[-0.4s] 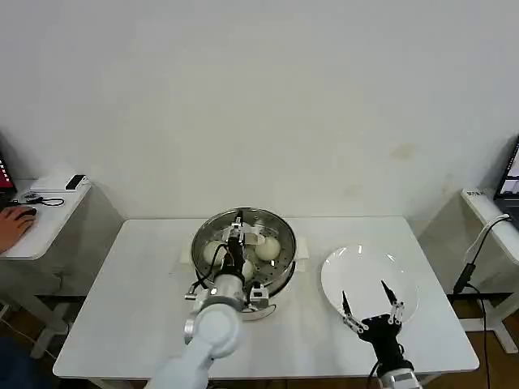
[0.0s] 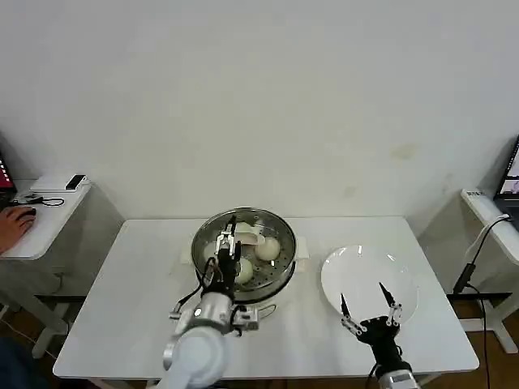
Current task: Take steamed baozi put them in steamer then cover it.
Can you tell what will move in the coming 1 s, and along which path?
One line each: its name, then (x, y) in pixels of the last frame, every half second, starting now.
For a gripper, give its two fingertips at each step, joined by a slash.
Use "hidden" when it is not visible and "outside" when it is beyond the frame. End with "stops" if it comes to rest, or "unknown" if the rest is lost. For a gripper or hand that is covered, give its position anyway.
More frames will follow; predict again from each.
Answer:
black computer mouse: (24, 215) (14, 214) (18, 215)
left gripper: (234, 216)/(238, 241) (199, 238)/(225, 260) (134, 284)/(174, 288)
right gripper: (341, 293)/(379, 282) (336, 298)/(373, 287) (327, 311)/(362, 300)

